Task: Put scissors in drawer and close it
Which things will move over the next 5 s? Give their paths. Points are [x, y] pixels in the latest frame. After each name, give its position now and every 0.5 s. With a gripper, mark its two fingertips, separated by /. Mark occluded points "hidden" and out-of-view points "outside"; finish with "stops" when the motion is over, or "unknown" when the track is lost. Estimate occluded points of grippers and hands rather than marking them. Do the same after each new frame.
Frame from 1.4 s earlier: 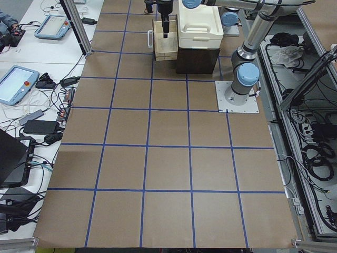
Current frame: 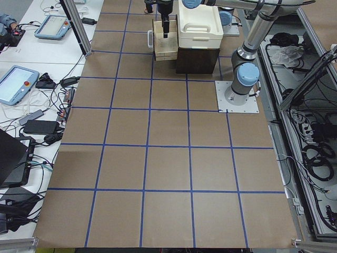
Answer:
robot's right gripper: outside outside outside outside [153, 0]/outside [153, 3]/[144, 3] [153, 5]/[144, 5] [153, 6]/[145, 5] [151, 6]/[148, 6] [149, 1]/[147, 1] outside

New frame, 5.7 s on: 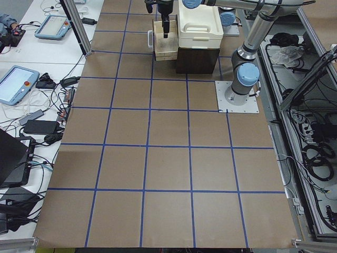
orange-handled scissors: hidden hidden hidden [163, 25] [165, 33] [165, 36] [165, 38] [165, 41] stops
robot's left gripper: [165, 38]/[164, 28] [165, 38]/[164, 28] [165, 38]/[164, 28] [165, 38]/[164, 28] [165, 38]/[164, 28] [165, 38]/[164, 28] [165, 38]/[164, 28] [165, 38]/[164, 28] [156, 38]/[154, 28] [147, 35]/[145, 25] [143, 37]/[141, 28]
robot's right gripper: outside [156, 1]/[152, 1] [163, 16]/[159, 16] [167, 24]/[163, 25] [167, 31]/[163, 31] [166, 33]/[162, 33] [169, 34]/[161, 34] [167, 20]/[155, 16] [156, 5]/outside outside outside

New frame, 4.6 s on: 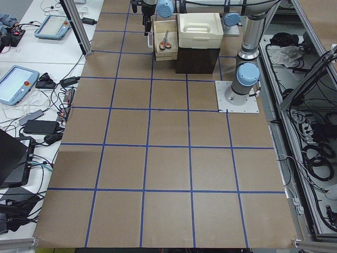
wooden drawer with white handle: [165, 40] [165, 40] [165, 40] [165, 40] [168, 40] [173, 39] [180, 39] [185, 39] [187, 39] stops
robot's left gripper: [146, 36]/[144, 26] [141, 37]/[140, 28] [142, 40]/[141, 32] [144, 45]/[145, 37] [148, 46]/[149, 38] [155, 45]/[156, 37] [163, 47]/[164, 39] [170, 47]/[171, 39] [171, 47]/[171, 39] [158, 43]/[159, 35] [154, 36]/[154, 27]

